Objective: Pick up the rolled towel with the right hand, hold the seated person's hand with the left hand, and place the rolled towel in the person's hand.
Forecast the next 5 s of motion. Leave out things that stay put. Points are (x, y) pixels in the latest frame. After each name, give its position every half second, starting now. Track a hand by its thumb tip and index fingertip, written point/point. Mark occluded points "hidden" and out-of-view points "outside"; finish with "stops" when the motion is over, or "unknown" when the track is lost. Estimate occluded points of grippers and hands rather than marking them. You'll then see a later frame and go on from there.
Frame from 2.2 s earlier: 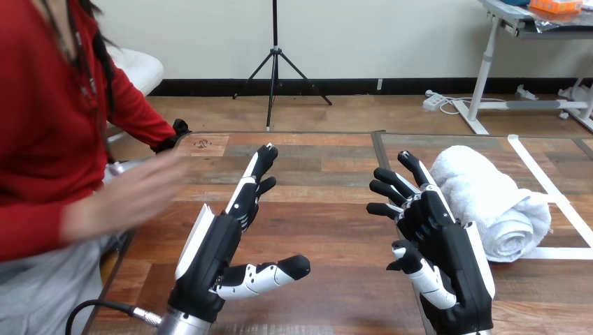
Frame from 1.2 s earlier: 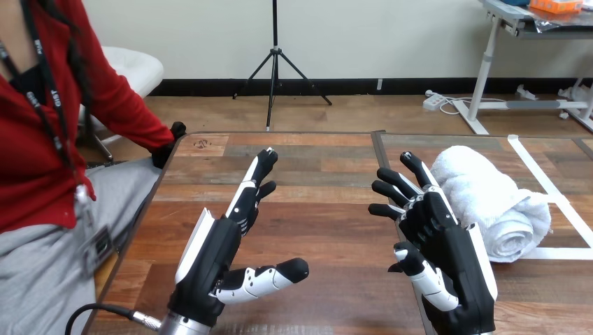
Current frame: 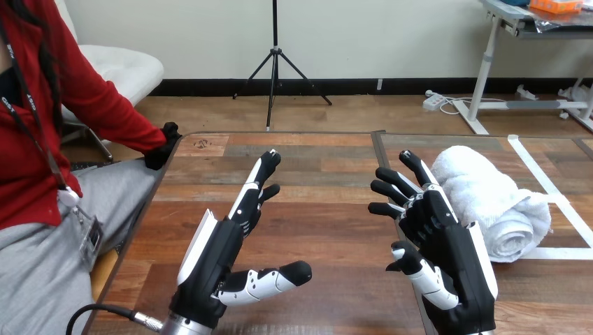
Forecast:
right robot hand: (387, 268)/(404, 153) (386, 268)/(403, 153) (385, 267)/(402, 153) (384, 263)/(402, 147) (391, 249)/(414, 132) (416, 226)/(450, 112) (449, 188)/(497, 79) (473, 147)/(534, 39) (484, 114)/(556, 7) (491, 86)/(566, 0) (495, 65)/(571, 0)
person's bare hand (left): outside outside (97, 232)/(109, 245) (206, 202)/(220, 207) (238, 213)/(242, 222) (244, 213)/(242, 224) stops

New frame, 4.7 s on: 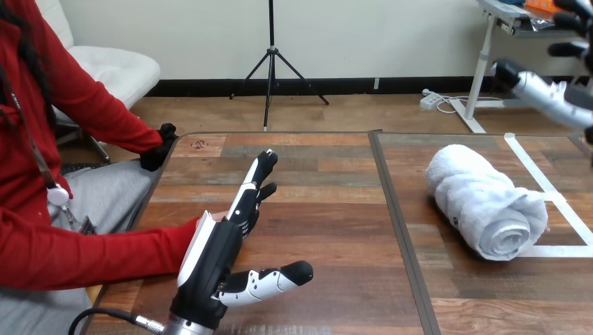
left robot hand: (310, 269)/(271, 150) (311, 269)/(272, 150) (311, 270)/(272, 150) (310, 272)/(272, 153) (309, 274)/(272, 157) (307, 280)/(270, 163) (305, 281)/(268, 163) (304, 281)/(267, 158) (300, 288)/(262, 162) (291, 295)/(253, 168) (287, 299)/(249, 167)
right robot hand: (495, 74)/(570, 0) (496, 58)/(573, 0) (484, 68)/(555, 7) (472, 92)/(535, 43) (468, 118)/(522, 80) (471, 143)/(528, 118) (476, 155)/(526, 143) (467, 158)/(515, 150) (455, 162)/(503, 154) (453, 164)/(501, 157) (452, 170)/(504, 165)

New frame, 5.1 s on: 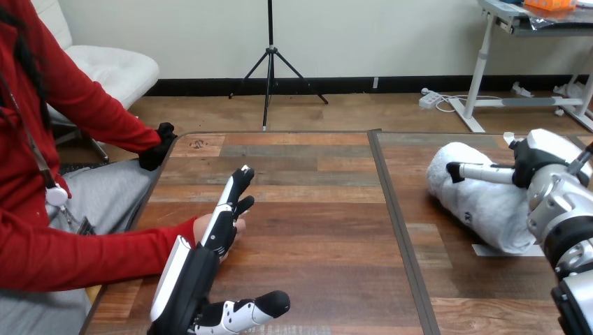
rolled white towel: (485, 198) (485, 196) (484, 195) (482, 196) (482, 197) (480, 199) (476, 202) (472, 205) (464, 207) (447, 210) (429, 213)
left robot hand: (286, 300)/(248, 167) (278, 307)/(238, 169) (266, 317)/(228, 176) (250, 327)/(213, 180) (238, 333)/(200, 180) (227, 334)/(187, 180) (222, 334)/(180, 180) (223, 334)/(182, 177) (227, 334)/(188, 170) (231, 334)/(194, 166) (234, 333)/(195, 165)
right robot hand: (451, 172)/(505, 167) (446, 188)/(504, 176) (442, 196)/(502, 182) (440, 197)/(500, 185) (443, 208)/(500, 188) (449, 217)/(497, 188) (455, 221)/(490, 189) (453, 221)/(483, 192) (443, 217)/(475, 192) (426, 217)/(458, 194) (409, 221)/(438, 196)

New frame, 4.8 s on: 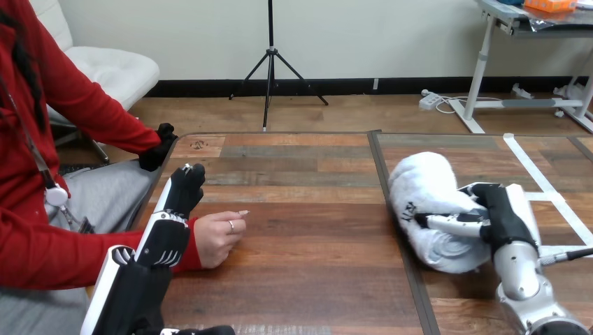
rolled white towel: (436, 212) (417, 214) (397, 209) (387, 190) (381, 173) (373, 162) (364, 161) (355, 162) (349, 163) stops
left robot hand: (232, 333)/(193, 165) (237, 332)/(198, 167) (247, 332)/(209, 169) (251, 322)/(206, 172) (249, 317)/(196, 174) (243, 311)/(190, 172) (229, 305)/(180, 169) (211, 296)/(167, 163) (193, 282)/(155, 154) (181, 270)/(157, 155) (179, 271)/(162, 163)
right robot hand: (417, 219)/(447, 195) (397, 223)/(425, 197) (379, 220)/(405, 190) (372, 207)/(398, 173) (367, 196)/(393, 158) (361, 192)/(386, 149) (354, 195)/(378, 149) (347, 200)/(371, 150) (341, 205)/(366, 151) (339, 208)/(364, 152) (340, 211)/(366, 153)

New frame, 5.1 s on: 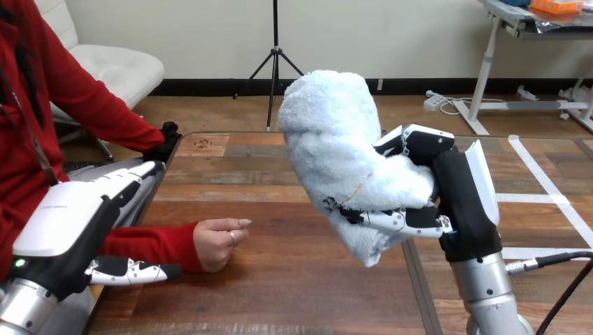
rolled white towel: (347, 165) (348, 167) (348, 166) (348, 165) (349, 168) (349, 170) (349, 172) (346, 178) (349, 180) (353, 184) (357, 186)
left robot hand: (179, 271)/(163, 165) (179, 278)/(168, 180) (180, 284)/(171, 192) (183, 290)/(176, 203) (185, 295)/(179, 213) (188, 298)/(183, 218) (191, 296)/(185, 220) (196, 293)/(188, 219) (200, 289)/(192, 214) (201, 285)/(190, 208) (201, 280)/(188, 204)
right robot hand: (340, 212)/(366, 153) (342, 215)/(368, 155) (343, 215)/(369, 155) (341, 217)/(370, 155) (342, 222)/(371, 157) (343, 227)/(373, 160) (342, 233)/(374, 162) (341, 240)/(374, 167) (345, 244)/(378, 168) (350, 248)/(383, 171) (354, 251)/(387, 173)

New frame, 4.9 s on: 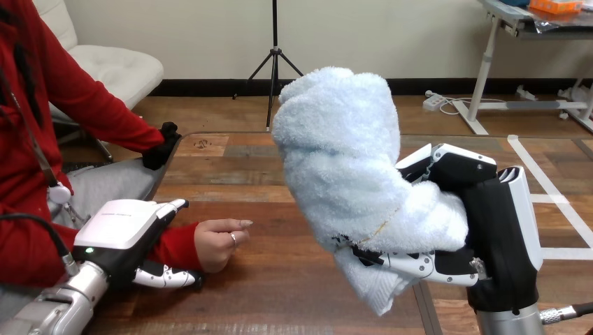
rolled white towel: (357, 187) (357, 184) (361, 183) (365, 182) (369, 181) (369, 181) (370, 181) (369, 181) (367, 187) (359, 195) (351, 204)
left robot hand: (201, 280)/(187, 204) (203, 278)/(190, 207) (201, 275)/(189, 209) (199, 271)/(189, 211) (196, 268)/(188, 213) (193, 267)/(188, 214) (190, 266)/(187, 215) (189, 266)/(186, 216) (189, 266)/(186, 216) (188, 268)/(185, 219) (186, 271)/(185, 221)
right robot hand: (354, 251)/(386, 174) (354, 250)/(387, 171) (357, 249)/(391, 171) (359, 247)/(395, 170) (362, 246)/(398, 169) (363, 246)/(399, 169) (363, 245)/(399, 169) (362, 245)/(399, 169) (360, 247)/(395, 175) (354, 248)/(385, 182) (347, 249)/(374, 189)
person's bare hand (left): (251, 223)/(247, 235) (252, 222)/(248, 234) (257, 227)/(251, 238) (263, 231)/(253, 242) (268, 236)/(256, 245) (268, 246)/(256, 255) (268, 256)/(256, 265) (271, 248)/(260, 258) (271, 232)/(264, 244) stops

